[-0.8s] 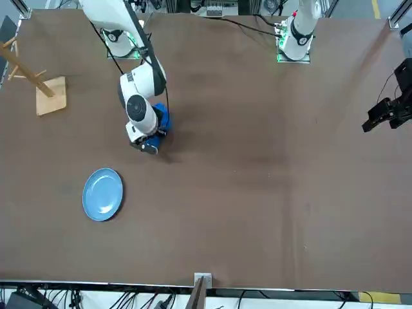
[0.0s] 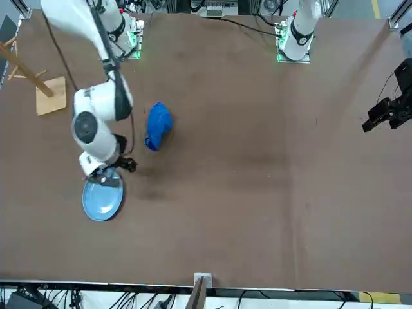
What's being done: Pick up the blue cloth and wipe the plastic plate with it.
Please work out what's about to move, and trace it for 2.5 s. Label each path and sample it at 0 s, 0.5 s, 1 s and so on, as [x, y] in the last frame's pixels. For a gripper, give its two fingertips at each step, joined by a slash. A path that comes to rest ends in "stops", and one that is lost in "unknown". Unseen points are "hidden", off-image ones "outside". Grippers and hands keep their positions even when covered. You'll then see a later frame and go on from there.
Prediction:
left gripper: [133, 171]/[136, 165] [101, 177]/[104, 170] [73, 165]/[74, 156] [57, 142]/[59, 135] [67, 135]/[70, 128] [69, 132]/[72, 126]

